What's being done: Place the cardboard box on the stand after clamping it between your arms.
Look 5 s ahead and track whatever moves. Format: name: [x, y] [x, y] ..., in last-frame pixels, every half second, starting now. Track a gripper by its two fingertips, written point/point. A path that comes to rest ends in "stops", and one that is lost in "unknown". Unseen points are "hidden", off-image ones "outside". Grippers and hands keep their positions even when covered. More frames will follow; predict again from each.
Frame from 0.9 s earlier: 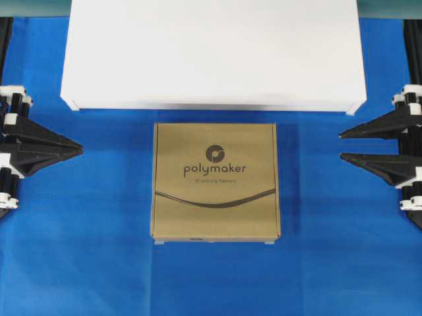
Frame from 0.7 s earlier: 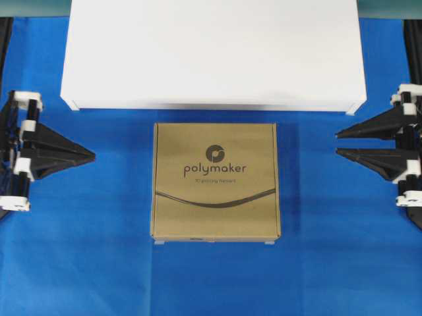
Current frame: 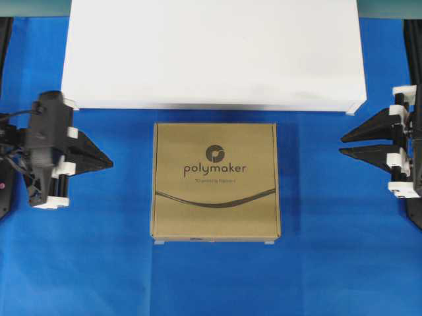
brown cardboard box: [216, 182] [216, 182] [216, 182] [216, 182] [215, 182] [214, 182] [212, 170] [211, 155] [213, 149] [214, 139] [215, 107]
robot's left gripper: [114, 159]/[114, 164] [118, 167]/[118, 172] [124, 152]/[119, 197] [148, 155]/[144, 198] [163, 158]/[160, 199] [168, 157]/[166, 198] [164, 145]/[161, 189] [156, 123]/[154, 170] [158, 116]/[158, 164] [156, 104]/[157, 150] [163, 80]/[162, 125]
robot's right gripper: [340, 144]/[341, 141] [333, 157]/[334, 151] [319, 178]/[325, 136] [304, 185]/[308, 145] [277, 194]/[279, 155] [265, 194]/[267, 154] [267, 188]/[270, 147] [269, 169]/[272, 124] [272, 165]/[275, 120] [273, 156]/[278, 112] [272, 123]/[276, 79]

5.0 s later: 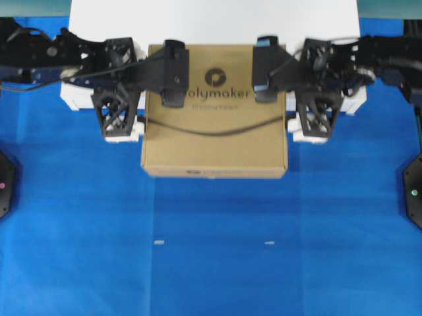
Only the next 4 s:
brown cardboard box: [215, 111] [218, 72] [214, 43] [212, 31] [215, 30] [217, 31] stops
robot's left gripper: [162, 82]/[162, 128] [169, 47]/[169, 92] [164, 23]/[165, 65] outside/[171, 41] outside/[172, 42] outside/[172, 41] outside/[164, 37] outside/[139, 39] [135, 13]/[141, 64]
robot's right gripper: [272, 127]/[276, 83] [274, 96]/[277, 54] [265, 66]/[269, 25] [264, 49]/[268, 10] [267, 48]/[271, 10] [274, 51]/[276, 14] [281, 46]/[286, 9] [305, 51]/[310, 14] [305, 64]/[315, 21]

